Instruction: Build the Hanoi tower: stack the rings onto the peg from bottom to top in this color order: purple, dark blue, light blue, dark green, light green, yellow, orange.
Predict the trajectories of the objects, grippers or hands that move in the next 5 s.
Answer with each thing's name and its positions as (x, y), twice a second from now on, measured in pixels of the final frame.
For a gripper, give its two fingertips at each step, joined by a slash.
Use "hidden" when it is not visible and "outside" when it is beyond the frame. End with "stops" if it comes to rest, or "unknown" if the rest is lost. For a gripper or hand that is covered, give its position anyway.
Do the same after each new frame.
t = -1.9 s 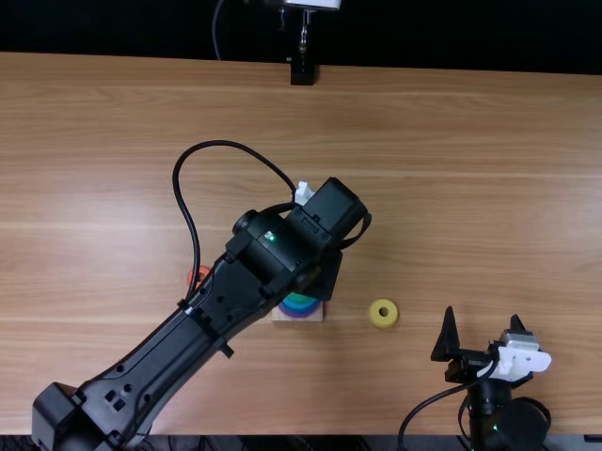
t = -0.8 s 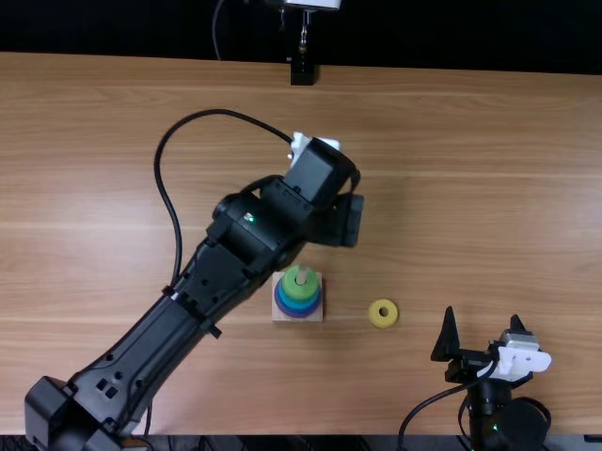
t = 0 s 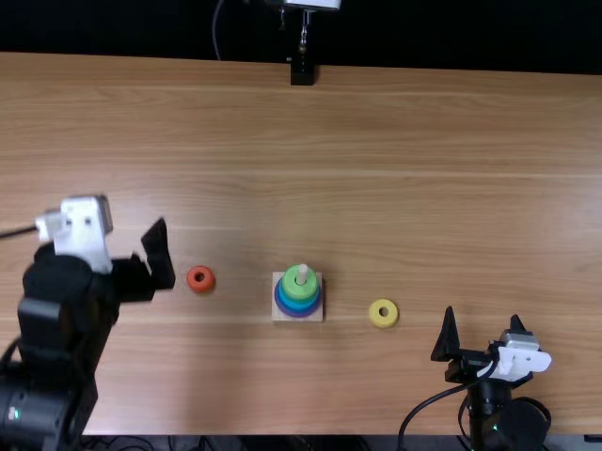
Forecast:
robot's left gripper: (92, 226)/(163, 220) (89, 312)/(154, 307) (92, 310)/(154, 308) (97, 304)/(159, 308) stops
robot's right gripper: (450, 308)/(512, 315) (450, 308)/(512, 315) (450, 308)/(512, 315) (450, 308)/(512, 315) (450, 308)/(512, 315) (450, 308)/(512, 315) (484, 297)/(556, 306) (447, 299)/(514, 300) (395, 282)/(456, 271) (365, 301)/(419, 285) (358, 304)/(412, 297)

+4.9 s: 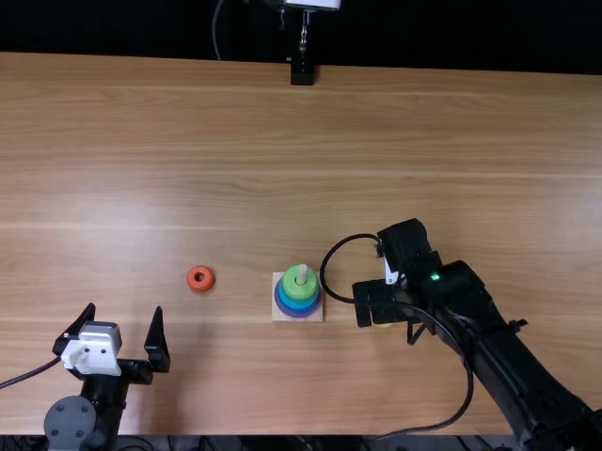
robot's right gripper: (359, 304)/(413, 295) (354, 303)/(408, 296) (356, 310)/(409, 306) (355, 310)/(409, 306) (356, 313)/(407, 310) (367, 310)/(395, 309) (370, 289)/(400, 287) (351, 274)/(384, 267) (322, 267)/(356, 255) (311, 271)/(344, 258) (292, 267)/(324, 253)

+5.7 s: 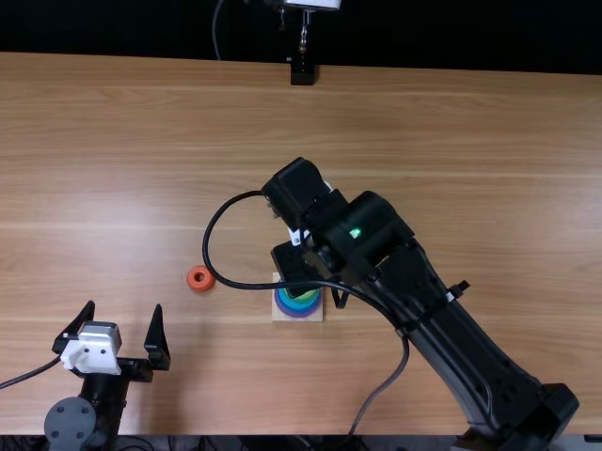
robot's right gripper: (284, 272)/(316, 258) (282, 274)/(313, 259) (280, 275)/(311, 260) (269, 273)/(313, 252) (250, 167)/(305, 152) (420, 153)/(493, 148) (463, 260)/(530, 263) (445, 295)/(507, 297) (438, 307)/(500, 308) stops

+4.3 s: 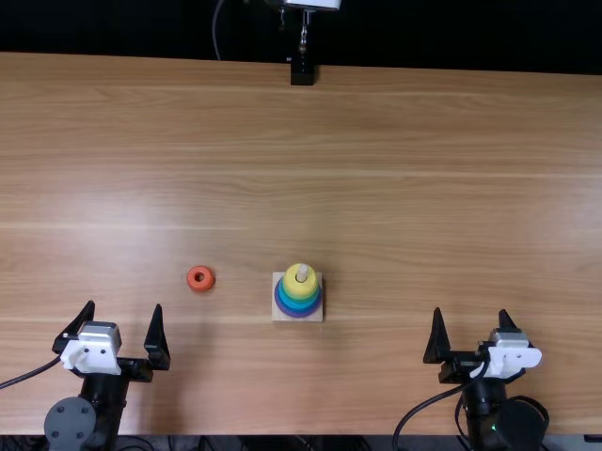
robot's left gripper: (97, 301)/(160, 306) (97, 301)/(160, 306) (96, 301)/(159, 306) (97, 300)/(160, 304) (144, 244)/(208, 261) (135, 237)/(196, 253) (153, 230)/(210, 248) (172, 248)/(223, 267) (174, 277)/(224, 298) (176, 274)/(225, 295) (177, 270)/(226, 291)

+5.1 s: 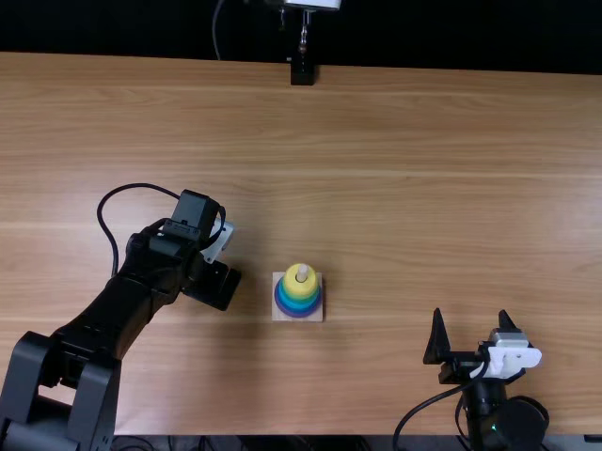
robot's left gripper: (177, 270)/(226, 291) (190, 276)/(212, 285) (190, 267)/(213, 277) (195, 262)/(221, 275) (236, 247)/(263, 261) (266, 256)/(293, 273) (281, 253)/(307, 270) (289, 260)/(315, 277) (289, 258)/(318, 277) (285, 230)/(333, 257) (165, 133)/(238, 145)

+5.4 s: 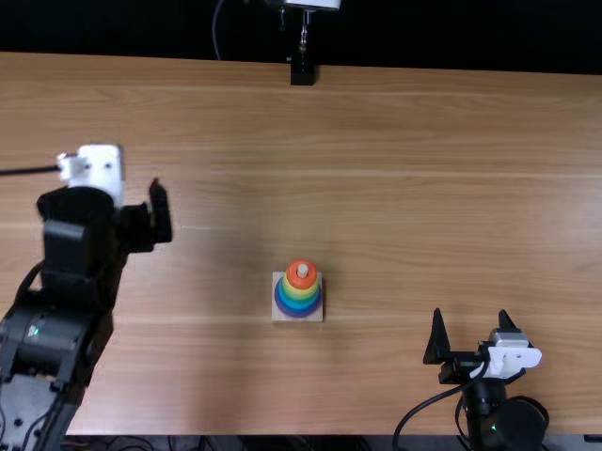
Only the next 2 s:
robot's left gripper: (79, 185)/(154, 180) (59, 267)/(128, 255) (93, 298)/(155, 298) stops

